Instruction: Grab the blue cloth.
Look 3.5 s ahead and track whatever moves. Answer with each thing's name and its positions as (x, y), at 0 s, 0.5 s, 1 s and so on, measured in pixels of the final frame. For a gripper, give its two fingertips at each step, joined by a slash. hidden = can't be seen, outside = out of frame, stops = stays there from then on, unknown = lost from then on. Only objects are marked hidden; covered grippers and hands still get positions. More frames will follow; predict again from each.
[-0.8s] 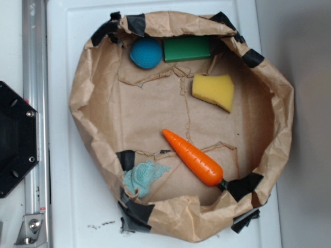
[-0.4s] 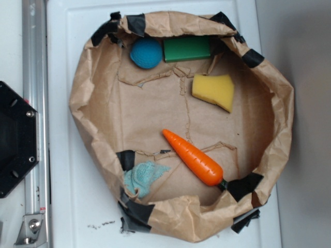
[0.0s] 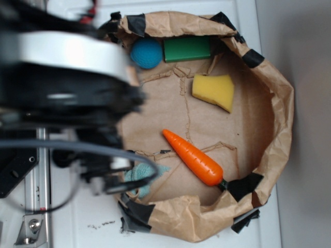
orange toy carrot: (197, 161) (197, 161) (196, 162) (194, 163) (192, 166) (190, 170) hidden (189, 171)
blue dimpled ball: (146, 53) hidden hidden hidden (144, 55) (142, 59) (147, 60) (148, 54)
black robot gripper: (96, 88)/(93, 142) (147, 94)/(140, 144) (173, 110)/(163, 154) (159, 140)/(152, 177) (148, 160)/(143, 188) (142, 169)/(139, 185) (134, 189)/(132, 204) (93, 173)/(90, 189)

